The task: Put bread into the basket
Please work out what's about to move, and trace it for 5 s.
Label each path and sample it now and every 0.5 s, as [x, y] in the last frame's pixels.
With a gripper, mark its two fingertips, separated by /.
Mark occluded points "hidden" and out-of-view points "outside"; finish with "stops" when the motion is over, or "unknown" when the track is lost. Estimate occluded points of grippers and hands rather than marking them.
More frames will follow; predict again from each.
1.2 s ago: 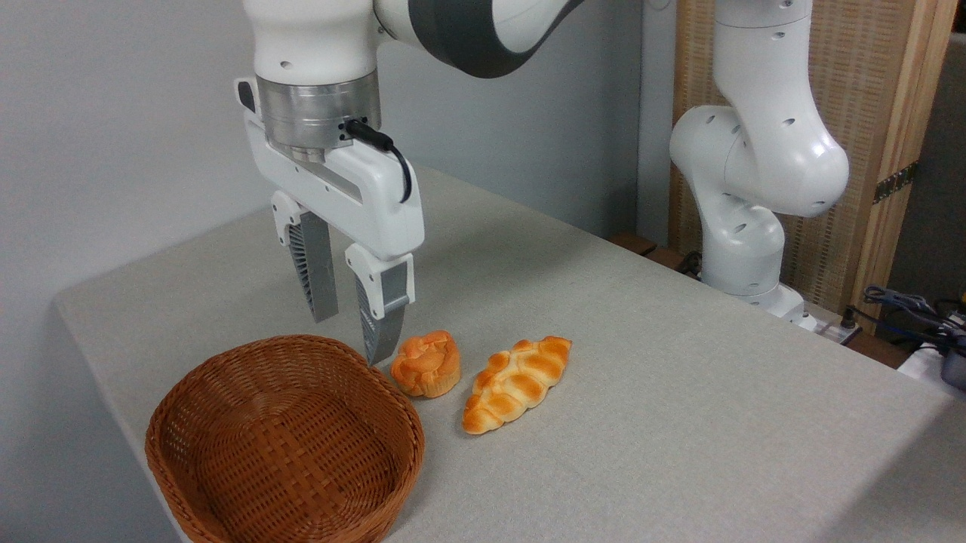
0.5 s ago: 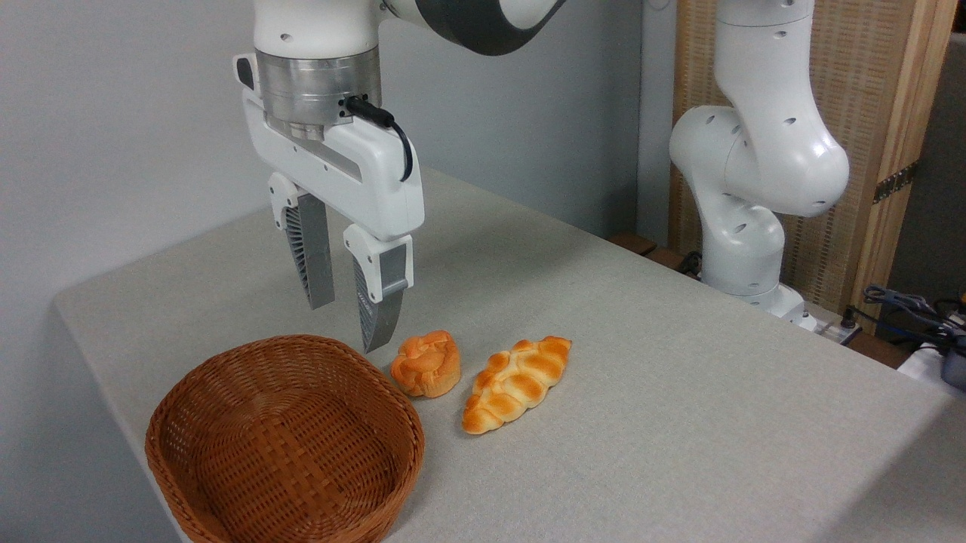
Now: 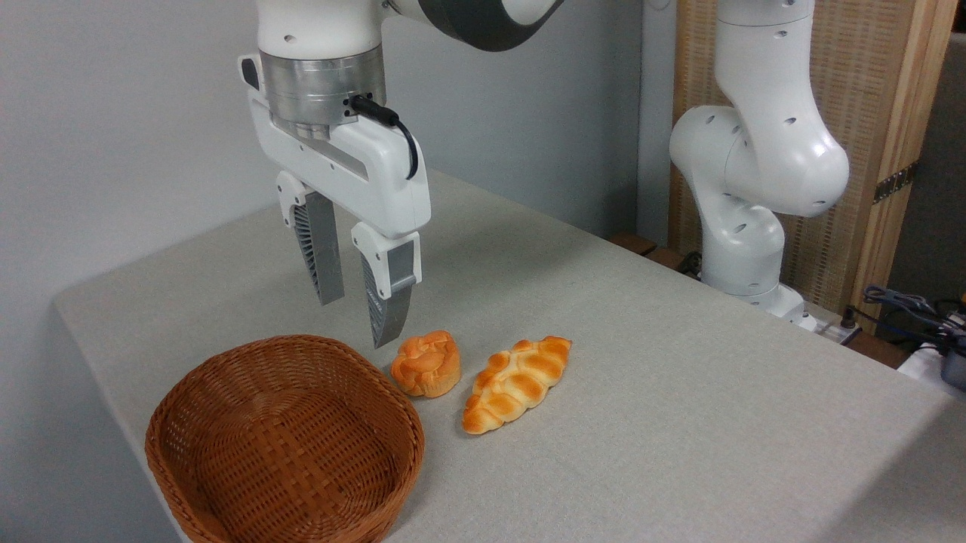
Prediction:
robot gripper: [386, 345]/[332, 302] [400, 341]/[346, 299] [419, 346]/[369, 302] [417, 357]/[376, 314] [418, 363]/[384, 321] [427, 365]/[395, 323] [431, 373]/[402, 331] [432, 381]/[408, 341] [433, 387]/[412, 348] stops

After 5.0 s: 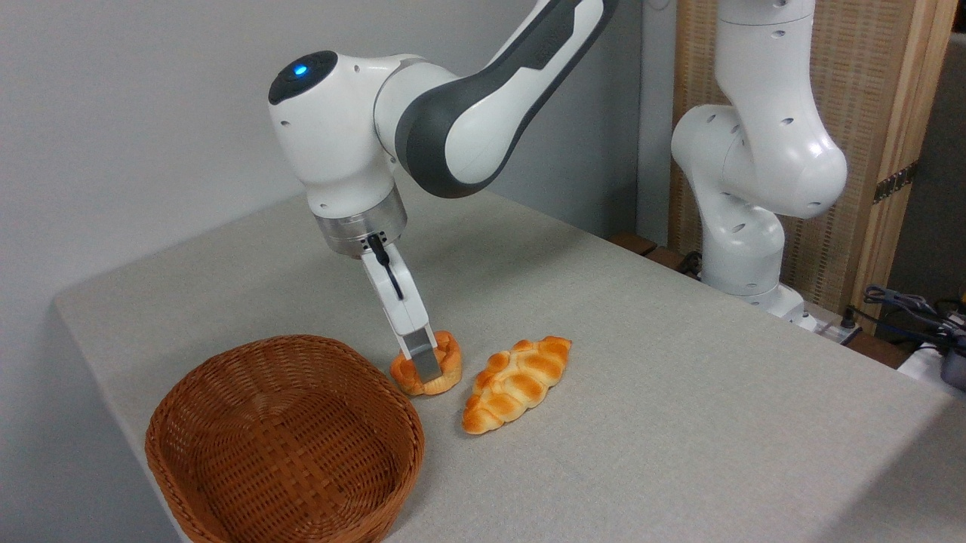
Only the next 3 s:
round orange bread bun: [427, 362] [429, 342] [403, 330] [346, 348] [306, 373] [300, 406] [279, 514]
robot gripper: [432, 380]/[415, 353] [433, 359]/[414, 332] [411, 345]/[388, 320] [352, 363]/[332, 335] [313, 388]/[292, 357] [315, 398]/[289, 361] [317, 403]/[287, 350]

